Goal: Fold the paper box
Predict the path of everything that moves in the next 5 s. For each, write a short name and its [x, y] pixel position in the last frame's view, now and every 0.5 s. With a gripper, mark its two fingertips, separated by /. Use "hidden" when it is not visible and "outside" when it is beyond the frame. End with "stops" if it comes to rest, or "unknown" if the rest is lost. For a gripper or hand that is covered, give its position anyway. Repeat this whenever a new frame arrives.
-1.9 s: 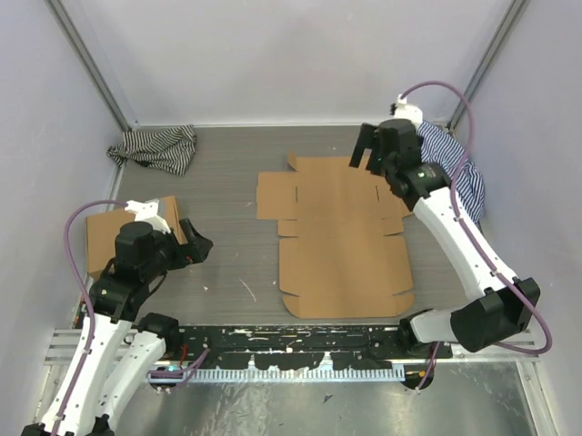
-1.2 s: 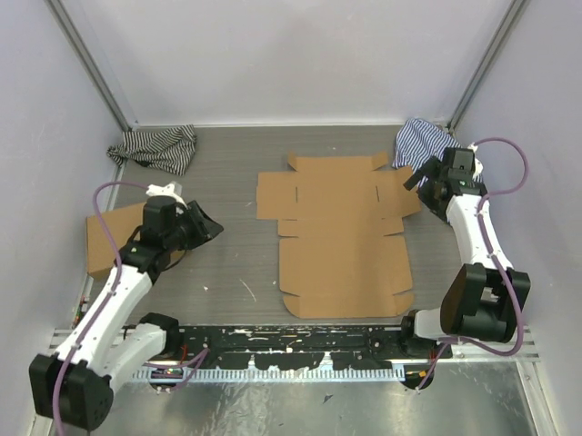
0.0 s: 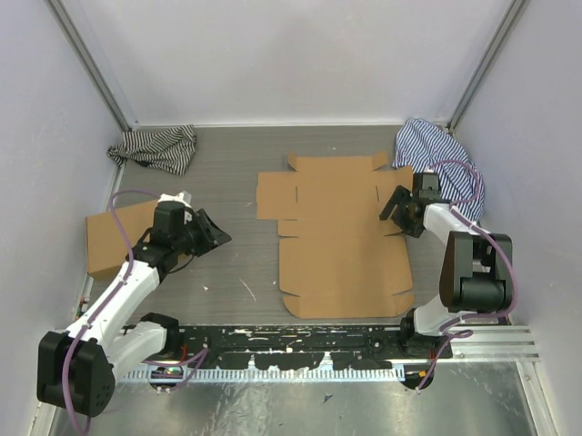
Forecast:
brown cardboard box blank with flaps: [341, 235] [341, 235] [322, 233] [309, 246] [306, 254] [308, 258] [309, 258] [311, 255] stops
robot's left gripper: [220, 242]/[229, 237] [220, 244]/[229, 239] [222, 249]/[233, 243] [227, 252]/[238, 245] [238, 249]/[249, 243] [249, 251]/[260, 246] [263, 244]/[275, 240] [270, 246]/[281, 242] [273, 245]/[283, 241] [256, 198]/[273, 193] [247, 175]/[260, 169]
robot's right gripper: [383, 218]/[403, 230] [379, 222]/[389, 226] [371, 224]/[372, 224] [361, 229]/[362, 229] [351, 234]/[352, 234] [354, 238]/[355, 238] [351, 239]/[353, 239] [337, 238]/[348, 237] [333, 240]/[344, 240] [331, 174]/[360, 175] [345, 175]/[369, 179]

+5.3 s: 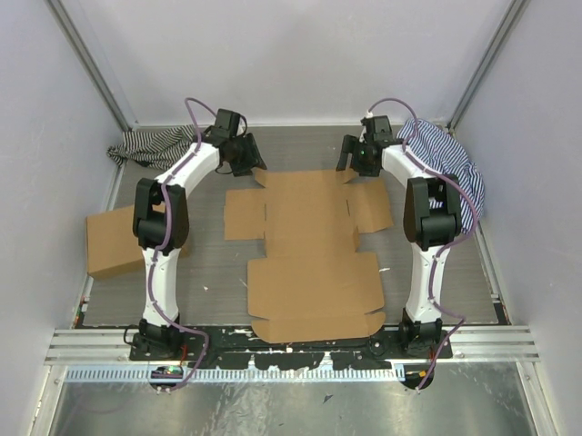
robot's left gripper: [252, 173]/[265, 167] [259, 173]/[270, 167] [265, 173]/[276, 167] [243, 169]/[255, 161] [252, 169]/[263, 162] [272, 168]/[282, 162] [268, 176]/[279, 171] [247, 157]/[261, 151] [237, 176]/[251, 171] [231, 169]/[247, 164] [239, 153]/[259, 153]
robot's right gripper: [338, 169]/[359, 174] [328, 165]/[348, 169] [316, 172]/[336, 175] [315, 174]/[334, 178] [315, 174]/[334, 178] [314, 174]/[333, 178] [315, 175]/[334, 178] [332, 167]/[354, 168] [337, 166]/[350, 165] [345, 170]/[346, 170] [350, 160]/[351, 160]

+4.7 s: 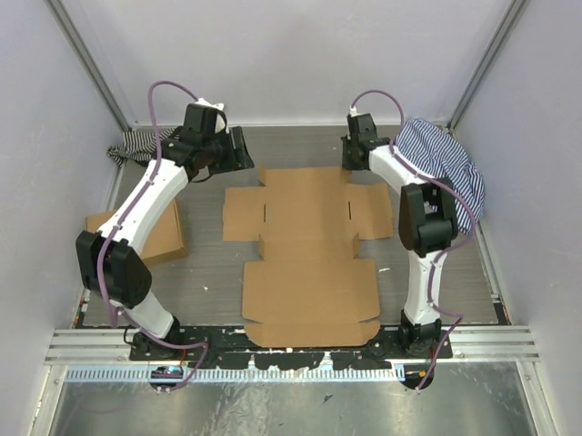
brown cardboard box blank with flaps: [309, 254] [306, 259] [299, 267] [299, 268] [300, 272] [302, 279] [305, 267] [309, 255] [309, 256] [310, 260] [310, 265]
robot's left gripper: [232, 168]/[252, 164] [251, 137]/[271, 143] [284, 153]/[294, 173] [295, 171]/[300, 190] [301, 189]/[302, 194] [301, 207]/[301, 207] [295, 221]/[295, 221] [299, 196]/[299, 196] [305, 211]/[305, 211] [305, 202]/[305, 202] [298, 195]/[298, 195]
robot's right gripper: [347, 167]/[347, 167] [354, 169]/[355, 169] [348, 177]/[348, 176] [347, 179]/[347, 179] [345, 181]/[346, 180] [369, 159]/[401, 161] [406, 182]/[431, 191] [386, 201]/[408, 207] [390, 189]/[411, 195] [370, 192]/[387, 195] [363, 191]/[380, 193]

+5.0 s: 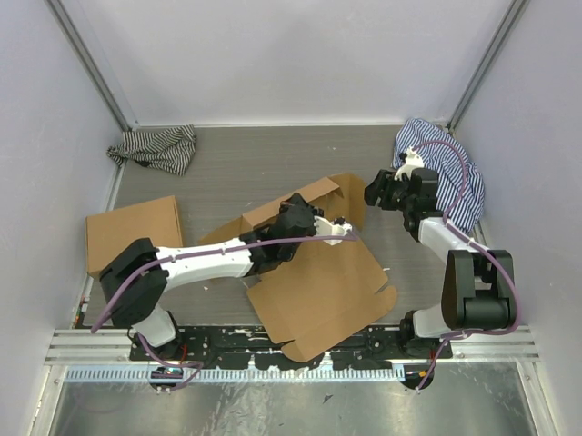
brown cardboard box blank with flaps: [310, 265] [310, 266] [311, 267] [312, 269] [314, 272] [317, 278] [318, 284] [319, 288] [320, 293] stops
robot's left gripper: [298, 195]/[298, 195] [297, 194]/[297, 194] [295, 196]/[295, 196] [293, 198]/[293, 198] [290, 205]/[290, 205] [291, 209]/[291, 209] [291, 214]/[291, 214] [299, 222]/[299, 222] [299, 225]/[299, 225] stops
robot's right gripper: [363, 191]/[379, 193] [353, 196]/[366, 195] [343, 202]/[357, 197] [343, 203]/[357, 197] [351, 190]/[362, 186] [344, 183]/[353, 183] [344, 197]/[353, 198] [348, 205]/[359, 205] [346, 215]/[357, 214] [342, 228]/[355, 225] [340, 230]/[355, 226]

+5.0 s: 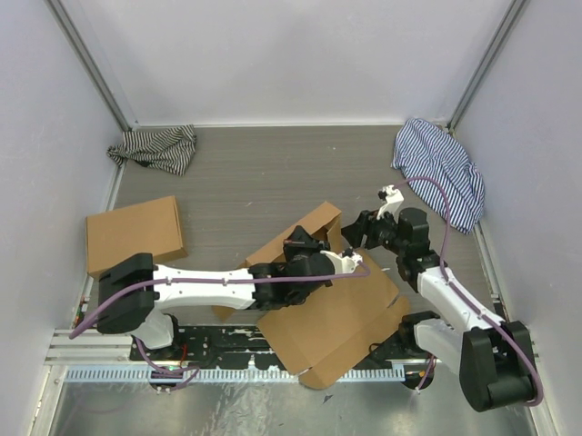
brown cardboard box blank with flaps: [321, 295] [321, 296] [321, 297] [321, 298] [323, 299] [326, 291] [326, 289] [322, 285] stops
robot's left gripper: [300, 228]/[300, 228] [300, 230]/[300, 230] [301, 232]/[301, 232] [301, 234]/[301, 234] [302, 238]/[308, 249] [288, 235]/[298, 245] [266, 229]/[275, 234] [280, 204]/[285, 207] [295, 209]/[299, 211] [298, 211]/[301, 212] [301, 210]/[302, 211]
robot's right gripper: [340, 230]/[355, 226] [341, 235]/[356, 231] [332, 242]/[347, 237] [327, 235]/[335, 231] [336, 233]/[338, 231] [344, 231]/[347, 231] [348, 230]/[352, 229] [349, 228]/[351, 228] [344, 233]/[356, 231] [347, 232]/[351, 232] [351, 232]/[354, 231]

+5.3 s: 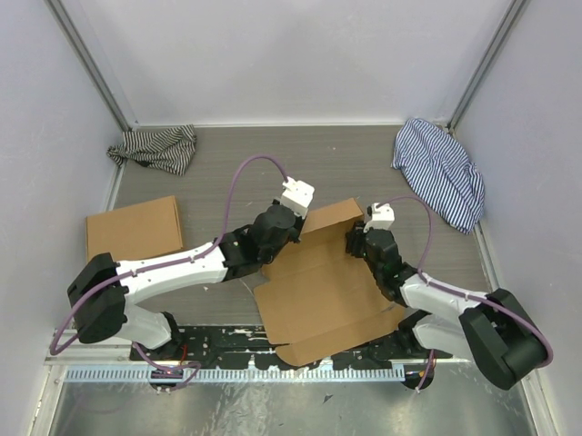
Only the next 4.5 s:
brown cardboard box blank with flaps: [323, 282] [319, 272] [315, 261] [317, 262] [317, 265] [316, 265] [316, 264] [312, 266] [309, 269] [307, 268]
robot's left gripper: [300, 212]/[302, 213] [297, 213]/[299, 214] [240, 200]/[249, 202] [194, 194]/[208, 190] [215, 199]/[225, 196] [248, 219]/[256, 221] [256, 221]/[264, 226] [263, 230]/[272, 235] [262, 228]/[272, 232] [265, 222]/[266, 223]
robot's right gripper: [348, 233]/[358, 233] [352, 230]/[360, 230] [365, 229]/[367, 229] [373, 234]/[374, 234] [367, 232]/[368, 232] [364, 230]/[365, 230] [360, 227]/[361, 227] [357, 230]/[358, 230] [357, 236]/[358, 236] [357, 239]/[359, 239]

